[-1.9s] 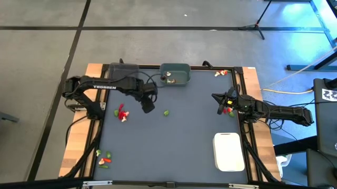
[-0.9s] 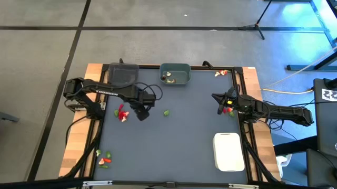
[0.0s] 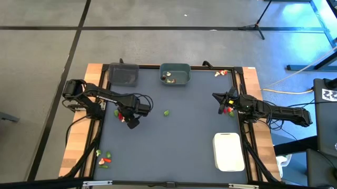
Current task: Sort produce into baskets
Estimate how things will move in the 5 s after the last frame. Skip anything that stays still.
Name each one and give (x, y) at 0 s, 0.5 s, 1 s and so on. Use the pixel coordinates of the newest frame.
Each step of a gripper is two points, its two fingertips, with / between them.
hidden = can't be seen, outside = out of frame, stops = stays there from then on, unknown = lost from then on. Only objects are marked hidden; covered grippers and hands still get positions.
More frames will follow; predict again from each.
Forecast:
robot's left gripper: (124, 114)/(126, 118) (124, 115)/(126, 119) (128, 109)/(130, 113) (125, 112)/(127, 115) (125, 115)/(126, 116) (136, 111)/(136, 112) (161, 101)/(161, 102) (173, 86)/(173, 87) (179, 76)/(179, 77) (177, 73)/(177, 73) (173, 72)/(176, 74)

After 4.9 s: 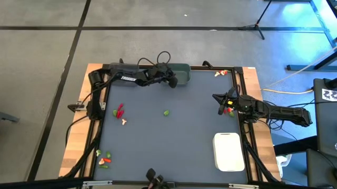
robot's left gripper: (174, 73)/(176, 75) (173, 74)/(176, 78) (170, 95)/(173, 100) (171, 106)/(173, 111) (166, 109)/(169, 114) (165, 111)/(167, 115) (165, 112)/(166, 114) (159, 103)/(160, 105) (144, 85)/(146, 87) (132, 74)/(134, 76) (126, 75)/(128, 77)

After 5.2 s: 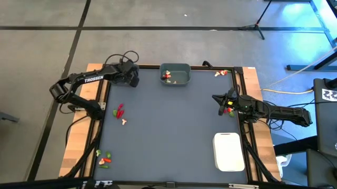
robot's left gripper: (125, 76)/(128, 77) (126, 77)/(131, 80) (133, 90)/(137, 94) (134, 97)/(137, 102) (119, 104)/(124, 107) (113, 109)/(118, 112) (114, 111)/(118, 114) (112, 112)/(115, 114) (114, 113)/(115, 114) (120, 108)/(121, 109) (130, 95)/(131, 96)

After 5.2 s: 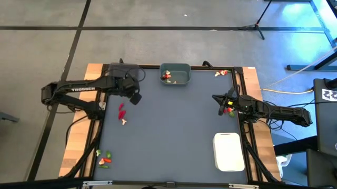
red chili pepper: (121, 107) (121, 107) (121, 107) (121, 107) (121, 107) (121, 107) hidden hidden (151, 95) (168, 96) (183, 99)
robot's left gripper: (131, 90)/(133, 91) (127, 80)/(128, 80) (124, 77)/(128, 78) (129, 81)/(133, 84) (123, 101)/(127, 104) (121, 104)/(125, 107) (124, 105)/(125, 106) (130, 103)/(131, 104) (155, 93)/(155, 94) (170, 95)/(170, 96) (187, 101)/(187, 102)
robot's right gripper: (212, 96)/(213, 96) (212, 96)/(213, 96) (212, 96)/(213, 96) (212, 96)/(213, 96) (212, 96)/(213, 96) (213, 96)/(213, 96) (213, 96)/(213, 96) (212, 98)/(212, 97) (209, 104)/(210, 100) (210, 98)/(211, 94) (206, 102)/(206, 98)

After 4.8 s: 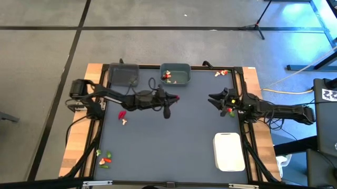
red chili pepper: (177, 98) (191, 101) (194, 103) (194, 103) (194, 103) (196, 105) (205, 113) (214, 126) (221, 140) (222, 144) (221, 145)
robot's left gripper: (180, 98)/(180, 99) (193, 101)/(193, 102) (196, 102)/(196, 103) (196, 101)/(196, 103) (196, 101)/(196, 103) (194, 100)/(195, 105) (184, 104)/(184, 111) (182, 106)/(182, 112) (181, 106)/(182, 113) (181, 104)/(182, 111) (174, 106)/(174, 113)
robot's right gripper: (208, 100)/(209, 96) (203, 104)/(203, 100) (199, 106)/(199, 101) (192, 107)/(192, 102) (191, 106)/(191, 104) (192, 107)/(192, 107) (201, 116)/(201, 115) (216, 128)/(216, 128) (223, 148)/(223, 147) (223, 148)/(223, 147) (226, 150)/(227, 145)

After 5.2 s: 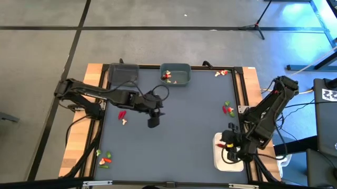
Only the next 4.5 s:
red chili pepper: (123, 114) (123, 114) (123, 114) hidden hidden hidden (167, 108) (171, 110) (176, 113) (182, 116)
robot's left gripper: (162, 108)/(163, 114) (132, 110)/(136, 115) (122, 111)/(127, 115) (125, 113)/(127, 115) (131, 112)/(132, 113) (153, 107)/(154, 109) (166, 107)/(166, 108) (172, 108)/(173, 110) (180, 113)/(180, 115) (184, 116)/(184, 117)
robot's right gripper: (220, 147)/(220, 141) (208, 126)/(210, 121) (205, 117)/(208, 112) (205, 117)/(207, 112) (205, 117)/(207, 112) (205, 120)/(207, 115) (204, 120)/(207, 113) (200, 118)/(204, 110) stops

